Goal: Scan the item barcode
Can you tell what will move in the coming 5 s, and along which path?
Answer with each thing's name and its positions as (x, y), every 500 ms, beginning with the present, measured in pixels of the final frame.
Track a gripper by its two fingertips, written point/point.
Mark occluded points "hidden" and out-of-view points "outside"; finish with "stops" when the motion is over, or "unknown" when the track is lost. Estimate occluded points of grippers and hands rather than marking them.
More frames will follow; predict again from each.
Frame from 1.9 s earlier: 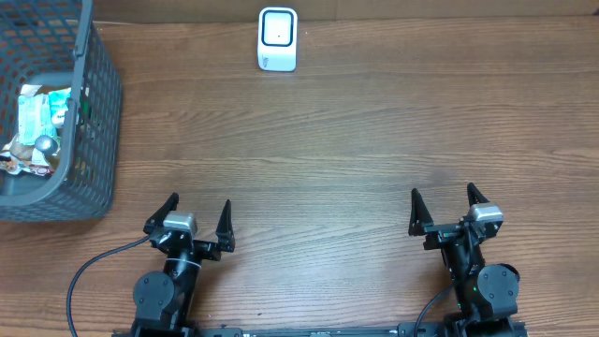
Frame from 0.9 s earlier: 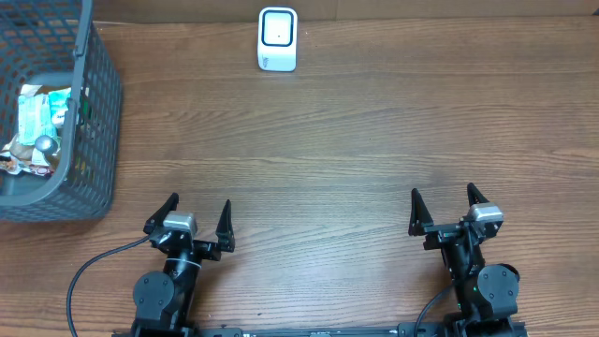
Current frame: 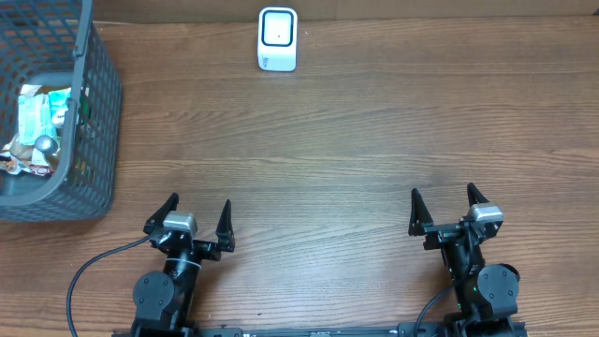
robot's left gripper: (178, 196)/(226, 201) (178, 196)/(226, 201) (177, 196)/(225, 201) (177, 187)/(227, 197) (76, 208)/(166, 235) (86, 96)/(176, 120) (145, 51)/(211, 66) (1, 42)/(81, 29) outside/(32, 93) (12, 149)/(58, 122) (24, 155)/(68, 130)

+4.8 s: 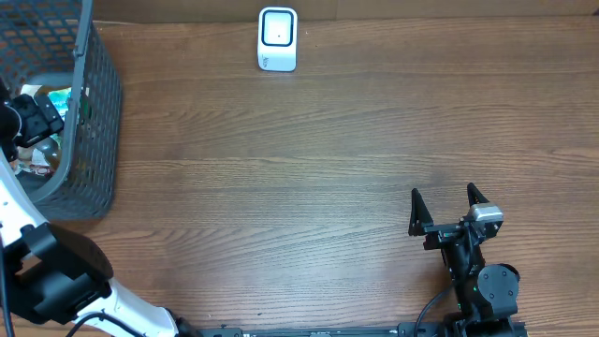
yellow bottle with silver cap: (51, 152) (51, 152) (51, 152) (40, 124) (21, 77) (28, 37) (134, 27) (237, 33) (302, 81) (303, 123) (318, 148)
robot's left gripper: (18, 152)/(63, 127) (35, 159)/(74, 137) (50, 163)/(79, 146) (54, 155)/(70, 146) outside/(13, 93) outside (92, 21)/(108, 9) (214, 24)/(231, 18) (281, 74)/(299, 71) (289, 110)/(307, 107) (308, 140)/(324, 137)

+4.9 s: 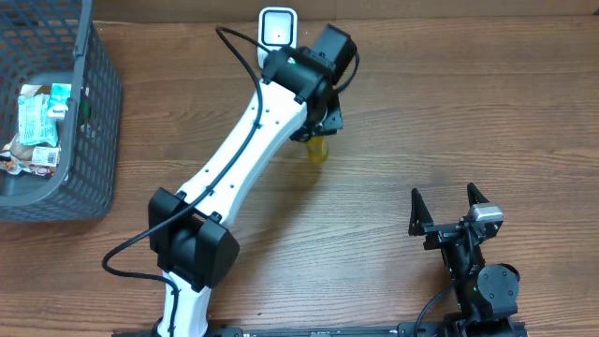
yellow bottle with silver cap: (317, 144) (322, 162) (327, 173) (337, 177) (335, 179) stops
robot's left gripper: (306, 131)/(322, 128) (315, 155)/(330, 153) (319, 160)/(334, 158) (327, 165)/(342, 162) (326, 169)/(342, 166) (322, 175)/(342, 172) (309, 175)/(355, 170) (293, 119)/(342, 113) (229, 103)/(278, 94) (230, 107)/(232, 107) (215, 96)/(217, 96)

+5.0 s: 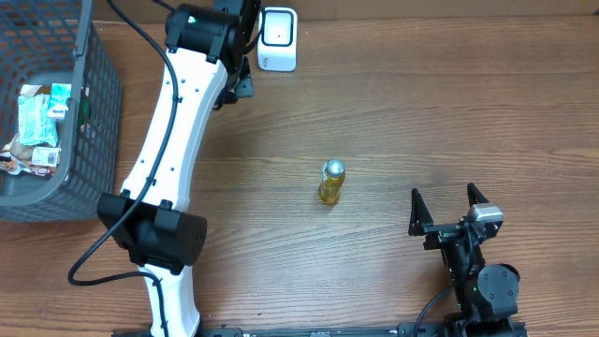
white jar with green lid: (77, 110) hidden hidden (77, 110) (77, 110) (77, 110) hidden hidden hidden hidden (30, 56)
robot's left gripper: (215, 96)/(217, 96) (75, 15)/outside outside outside/(32, 79) (41, 116)/(81, 99) (52, 113)/(91, 98) (67, 115)/(99, 105) (63, 119)/(94, 108) (62, 123)/(95, 109) (67, 119)/(89, 109) (1, 53)/(27, 35)

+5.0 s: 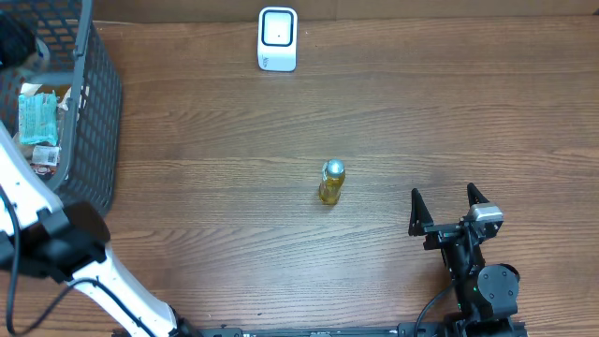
white jar with green lid: (30, 56) (117, 43) (228, 81) (279, 112) (303, 117) (302, 114) (290, 120) (280, 124) (272, 127) (265, 130) (278, 129)
robot's left gripper: (1, 53)/(27, 35) (85, 41)/(117, 29) (209, 69)/(239, 67) (272, 101)/(299, 103) (292, 106)/(317, 110) (291, 101)/(317, 103) (276, 108)/(302, 112) (275, 110)/(301, 114) (270, 97)/(298, 100) (242, 114)/(273, 116) (262, 119)/(289, 118)

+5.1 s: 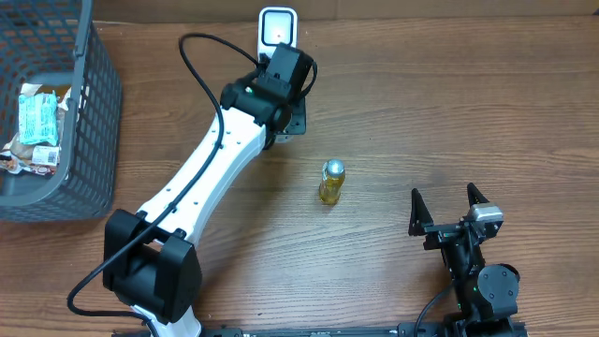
white jar with green lid: (282, 129) (292, 150) (299, 161) stops
robot's left gripper: (268, 119)/(293, 117) (274, 140)/(298, 139) (285, 154)/(309, 154) (276, 154)/(318, 154) (267, 94)/(315, 95) (165, 27)/(224, 20) (42, 60)/(103, 41) (11, 100)/(65, 73) (22, 123)/(72, 98) (38, 134)/(87, 114) (36, 131)/(86, 111)

